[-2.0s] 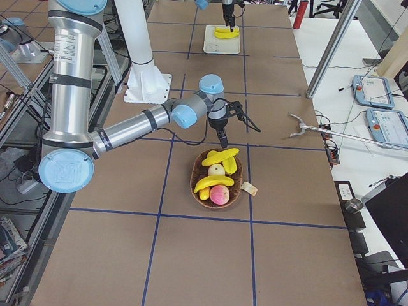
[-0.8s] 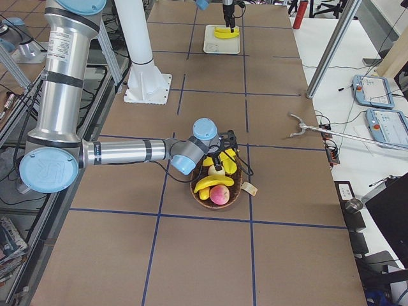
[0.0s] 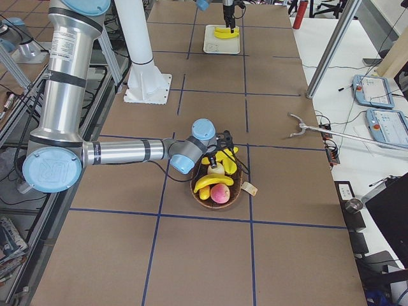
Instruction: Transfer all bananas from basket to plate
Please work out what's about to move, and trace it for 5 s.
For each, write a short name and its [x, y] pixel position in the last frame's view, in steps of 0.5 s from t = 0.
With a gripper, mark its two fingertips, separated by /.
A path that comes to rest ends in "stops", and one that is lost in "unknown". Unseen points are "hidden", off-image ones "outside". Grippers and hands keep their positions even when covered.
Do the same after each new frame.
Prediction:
yellow banana: [221, 156] [222, 155] [225, 147] [235, 123] [243, 98] [234, 79] [227, 66] [224, 63] [222, 59] [220, 58] [219, 57]
robot's left gripper: [227, 29]/[231, 34] [227, 29]/[231, 34] [227, 29]/[231, 34] [229, 30]/[233, 34] [231, 34]/[236, 37] [230, 39]/[236, 37] [226, 46]/[232, 42] [220, 52]/[226, 49] [218, 57]/[223, 54] [217, 59]/[222, 56] [218, 61]/[222, 59]
robot's right gripper: [210, 151]/[214, 166] [210, 155]/[212, 162] [214, 152]/[215, 159] [223, 132]/[225, 139] [231, 97]/[232, 104] [223, 77]/[224, 84] [214, 64]/[215, 70] [211, 61]/[212, 67] [210, 59]/[211, 65] [208, 58]/[209, 64] [207, 56]/[208, 63]

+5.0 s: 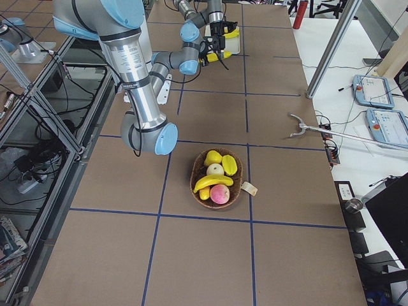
yellow banana: [219, 57] [219, 57] [220, 57] [222, 51] [225, 44] [224, 39] stops
robot's left gripper: [218, 61]/[222, 59] [220, 61]/[222, 60] [221, 61]/[223, 60] [227, 56]/[229, 56] [228, 47]/[230, 48] [225, 40]/[226, 42] [225, 39]/[227, 41] [227, 38]/[228, 40] [227, 32]/[230, 38] [227, 27]/[231, 31] [228, 27]/[232, 30]
robot's right gripper: [207, 57]/[208, 63] [206, 54]/[207, 64] [205, 49]/[207, 64] [205, 51]/[206, 66] [206, 57]/[207, 72] [206, 60]/[207, 75] [206, 60]/[207, 76] [206, 61]/[207, 76] [212, 75]/[213, 90] [216, 107]/[219, 122] [218, 135]/[224, 151]

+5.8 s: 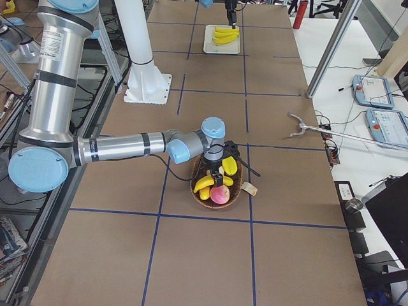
yellow banana: [214, 182] [214, 182] [215, 179] [220, 157] [227, 128] [234, 98] [232, 79] [224, 65] [220, 59] [217, 57] [215, 55]
robot's left gripper: [229, 27]/[233, 30] [230, 27]/[233, 30] [230, 27]/[233, 30] [230, 28]/[234, 31] [231, 28]/[235, 31] [233, 34]/[237, 35] [230, 41]/[237, 39] [223, 52]/[228, 48] [219, 55]/[225, 52] [218, 57]/[224, 54] [216, 60]/[221, 57]
robot's right gripper: [209, 170]/[217, 185] [205, 173]/[213, 187] [207, 177]/[211, 183] [211, 169]/[215, 176] [224, 138]/[227, 146] [233, 95]/[234, 103] [225, 72]/[225, 79] [214, 59]/[215, 66] [208, 55]/[209, 62] [205, 53]/[206, 59] [205, 52]/[206, 59]

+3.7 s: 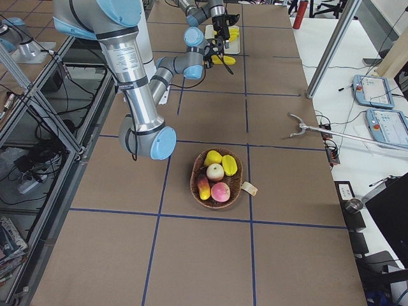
yellow banana: [221, 60] [219, 58] [216, 56] [215, 55] [216, 54] [217, 54] [220, 47] [223, 40] [226, 34] [226, 38] [225, 41]
robot's left gripper: [221, 53]/[227, 49] [219, 56]/[225, 52] [217, 58]/[223, 55] [216, 61]/[220, 59] [217, 61]/[219, 60] [221, 60]/[223, 59] [226, 56]/[228, 56] [229, 45]/[231, 47] [229, 43]/[231, 45] [229, 43]/[230, 46] [229, 37]/[232, 44]
robot's right gripper: [212, 57]/[212, 64] [207, 55]/[208, 61] [205, 52]/[206, 59] [205, 52]/[206, 59] [204, 49]/[205, 59] [203, 44]/[204, 60] [210, 56]/[209, 71] [227, 79]/[229, 92] [243, 102]/[248, 116] [248, 115]/[254, 130] [249, 126]/[256, 143]

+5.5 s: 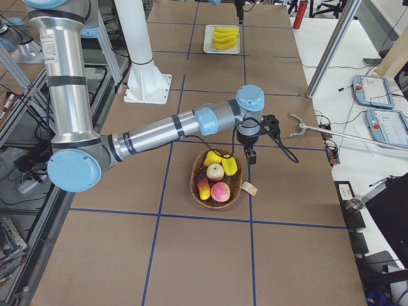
robot's left gripper: [237, 17]/[239, 25] [238, 1]/[239, 7] outside outside stops
robot's right gripper: [243, 145]/[249, 163] [234, 161]/[237, 181] [231, 170]/[232, 191] [228, 175]/[228, 197] [222, 181]/[221, 203] [216, 194]/[215, 217] stops

